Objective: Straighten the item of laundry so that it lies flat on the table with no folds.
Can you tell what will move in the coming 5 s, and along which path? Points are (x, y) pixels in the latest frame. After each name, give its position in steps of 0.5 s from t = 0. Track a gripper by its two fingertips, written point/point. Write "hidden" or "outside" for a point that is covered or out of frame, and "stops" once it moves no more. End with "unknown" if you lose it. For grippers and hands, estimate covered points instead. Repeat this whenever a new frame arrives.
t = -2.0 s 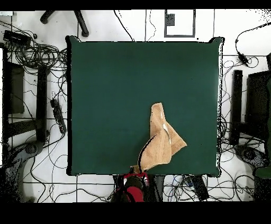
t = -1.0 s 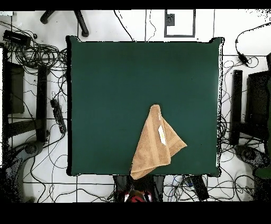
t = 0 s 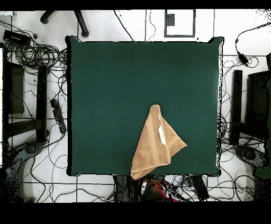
gripper: (149, 180)/(158, 181) (152, 170)/(162, 170) (154, 158)/(163, 157) (151, 150)/(159, 148) (148, 147)/(156, 144) (151, 146)/(158, 143) (156, 143)/(163, 140) (159, 139)/(166, 136) (156, 140)/(163, 137) (149, 140)/(155, 136) (151, 139)/(157, 134)

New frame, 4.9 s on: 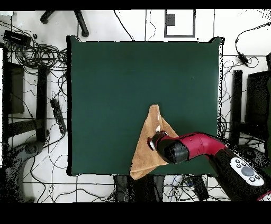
gripper: (149, 139)/(156, 135) (160, 137)/(167, 133) (173, 137)/(180, 134) (168, 138)/(176, 134) (159, 136)/(166, 132) (147, 138)/(154, 134) (143, 140)/(150, 136) (150, 138)/(156, 134) (163, 136)/(170, 132) (159, 140)/(166, 135) (154, 141)/(160, 137)

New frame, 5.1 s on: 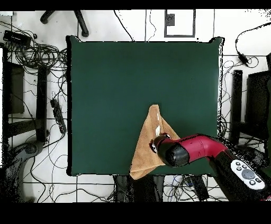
gripper: (152, 142)/(159, 137) (150, 143)/(157, 138) (154, 140)/(156, 138) (155, 138)/(155, 138) (158, 140)/(158, 140) (163, 140)/(163, 140) (164, 141)/(164, 141) (158, 142)/(158, 142) (151, 143)/(151, 143) (156, 146)/(156, 146) (164, 147)/(164, 147)

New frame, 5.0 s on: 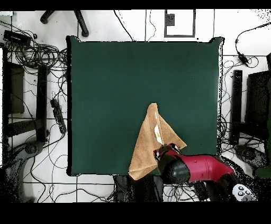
gripper: (164, 147)/(164, 147) (160, 143)/(160, 143) (152, 141)/(152, 141) (149, 138)/(149, 138) (152, 134)/(152, 134) (158, 136)/(158, 136) (161, 137)/(161, 137) (159, 138)/(161, 137) (156, 140)/(162, 136) (157, 139)/(164, 135) (160, 137)/(167, 133)

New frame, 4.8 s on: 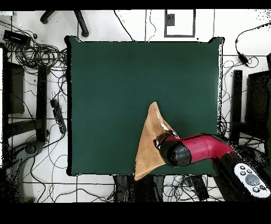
gripper: (159, 138)/(166, 134) (160, 138)/(167, 133) (157, 139)/(164, 135) (160, 142)/(167, 138) (163, 139)/(170, 135) (163, 136)/(170, 132) (161, 139)/(168, 135) (159, 140)/(166, 137) (164, 137)/(164, 137) (164, 137)/(164, 137) (163, 141)/(163, 141)

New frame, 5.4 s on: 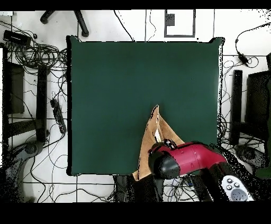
tan towel: (158, 146) (157, 147) (156, 147) (156, 148) (155, 148) (152, 147) (146, 147) (133, 147) (120, 150) (113, 151) (109, 151)
gripper: (160, 146)/(160, 146) (150, 148)/(150, 148) (144, 150)/(144, 150) (141, 152)/(141, 152) (137, 152)/(137, 152) (131, 151)/(131, 151) (121, 152)/(121, 152) (106, 154)/(106, 154) (93, 159)/(93, 159) (85, 163)/(90, 162) (83, 164)/(90, 163)

